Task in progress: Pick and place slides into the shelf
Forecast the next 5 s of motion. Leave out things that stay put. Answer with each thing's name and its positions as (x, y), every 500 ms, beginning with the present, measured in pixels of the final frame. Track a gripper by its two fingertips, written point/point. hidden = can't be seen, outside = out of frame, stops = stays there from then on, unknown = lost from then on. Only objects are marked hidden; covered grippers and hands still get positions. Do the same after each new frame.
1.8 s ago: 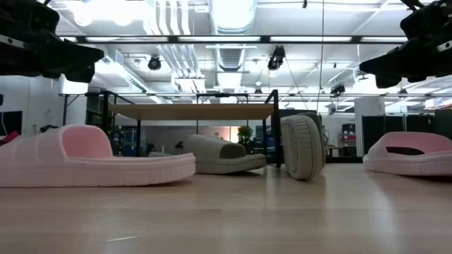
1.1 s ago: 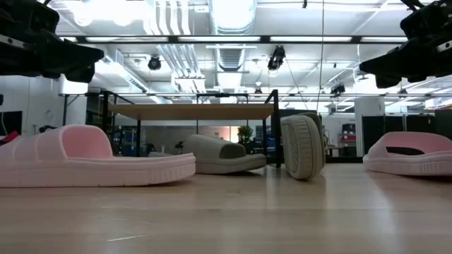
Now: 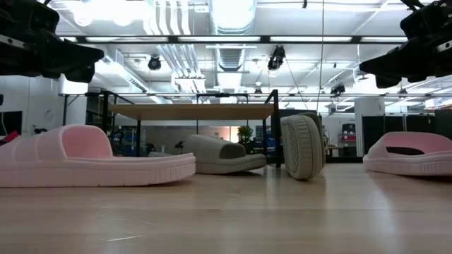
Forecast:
robot's left gripper: (102, 61)/(102, 61) (102, 61)/(102, 61) (102, 61)/(102, 61) (102, 61)/(102, 61) (102, 61)/(102, 61) (102, 61)/(102, 61) (102, 61)/(102, 61) (103, 45)/(103, 45) (108, 45)/(98, 40) stops
robot's right gripper: (359, 69)/(359, 69) (359, 69)/(359, 69) (359, 69)/(359, 69) (359, 69)/(359, 69) (359, 69)/(359, 69) (359, 68)/(359, 68) (357, 49)/(357, 49) (346, 33)/(343, 37) (323, 12)/(318, 18) (376, 77)/(372, 78) (400, 125)/(391, 119)

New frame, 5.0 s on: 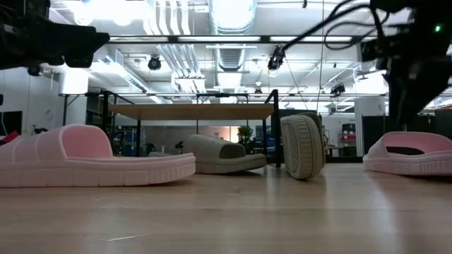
pink slide sandal: (412, 155) (412, 155) (412, 153) (361, 99) (310, 45) (272, 18) (254, 29) (245, 32) (245, 36) (248, 49) (251, 61)
robot's left gripper: (108, 42)/(98, 40) (107, 33)/(97, 31) (107, 35)/(98, 33) (107, 35)/(98, 33) (109, 37)/(101, 36) (113, 39)/(108, 36) stops
robot's right gripper: (400, 125)/(391, 119) (397, 144)/(387, 132) (399, 144)/(396, 140) (370, 101)/(370, 101) (304, 18)/(304, 18) (267, 19)/(267, 19) (251, 31)/(251, 31) (242, 30)/(242, 30) (243, 35)/(243, 35) (247, 45)/(247, 44) (249, 58)/(249, 58)

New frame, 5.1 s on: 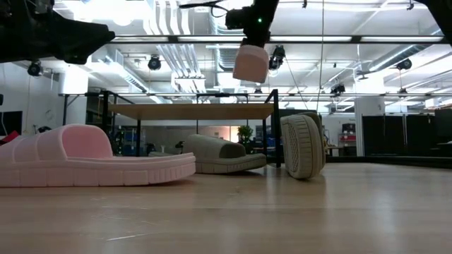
pink slide sandal: (251, 64) (249, 72) (246, 74) (242, 83) (246, 87) (247, 89) (247, 92) (248, 94) stops
robot's right gripper: (248, 60)/(248, 60) (245, 65)/(245, 65) (241, 68)/(241, 68) (239, 77)/(239, 77) (241, 82)/(241, 82) (243, 85)/(243, 85) (242, 91)/(242, 90) (243, 93)/(243, 93) (245, 94)/(245, 94) (247, 97)/(246, 93) (248, 91)/(247, 86)

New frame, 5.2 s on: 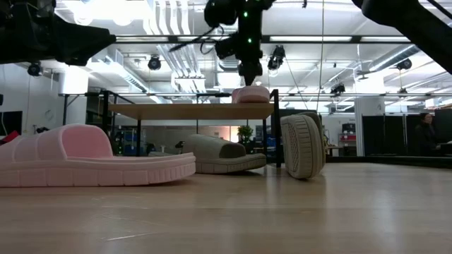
pink slide sandal: (86, 160) (86, 160) (86, 160) (86, 160) (86, 160) (86, 160) (86, 160) (87, 160) (91, 160) (95, 160) (95, 160)
robot's left gripper: (114, 43)/(110, 40) (114, 47)/(110, 44) (115, 49)/(110, 47) (115, 50)/(110, 48) (115, 62)/(111, 51) (90, 95)/(95, 77) (34, 130)/(47, 115) (55, 141)/(68, 128) (75, 144)/(86, 129) (67, 142)/(76, 126) (76, 148)/(84, 129)
robot's right gripper: (248, 85)/(247, 80) (241, 39)/(242, 39) (249, 4)/(248, 8) (253, 15)/(252, 17) (253, 38)/(253, 39) (258, 51)/(259, 51) (258, 51)/(259, 51) stops

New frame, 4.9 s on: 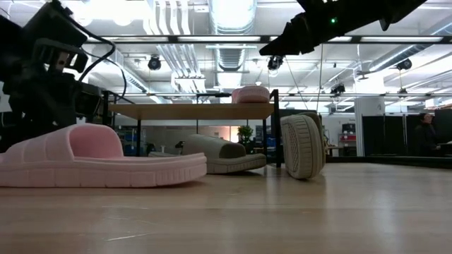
pink slide sandal: (95, 160) (96, 161) (110, 141) (124, 113) (149, 70) (163, 46) (172, 39) (173, 32) (176, 26) (178, 29) (174, 25)
robot's left gripper: (77, 146)/(85, 128) (71, 143)/(71, 142) (82, 105)/(82, 105) (91, 78)/(91, 78) (117, 32)/(117, 32) (125, 28)/(125, 28) (138, 29)/(138, 29) (139, 22)/(139, 22) (137, 15)/(137, 15) stops
robot's right gripper: (259, 54)/(260, 54) (259, 52)/(260, 52) (259, 52)/(259, 51) (252, 32)/(251, 32) (261, 17)/outside (266, 29)/(260, 2) (257, 28)/outside (256, 26)/outside (262, 29)/outside (264, 29)/outside (257, 15)/outside

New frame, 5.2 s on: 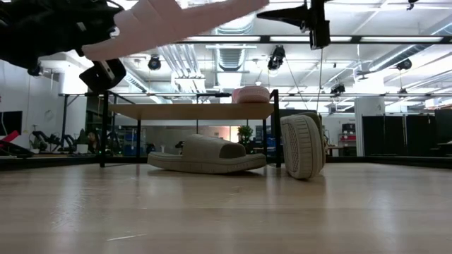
pink slide sandal: (172, 23) (167, 19) (171, 21) (173, 16) (188, 14) (214, 18) (221, 12) (228, 30) (227, 38) (225, 39) (223, 40)
robot's left gripper: (132, 14)/(132, 14) (132, 18)/(132, 18) (136, 14)/(136, 14) (133, 12)/(133, 12) (136, 12)/(132, 6) outside (161, 2)/(160, 7) (192, 9)/(193, 23) (214, 11)/(215, 27) (220, 12)/(221, 30) (221, 25)/(221, 32)
robot's right gripper: (257, 15)/outside (254, 2)/outside (237, 21)/outside (233, 17)/outside (234, 12)/(233, 7) (249, 19)/(249, 15) (246, 3)/(247, 1) (250, 35)/(252, 33) (248, 35)/(249, 33) stops

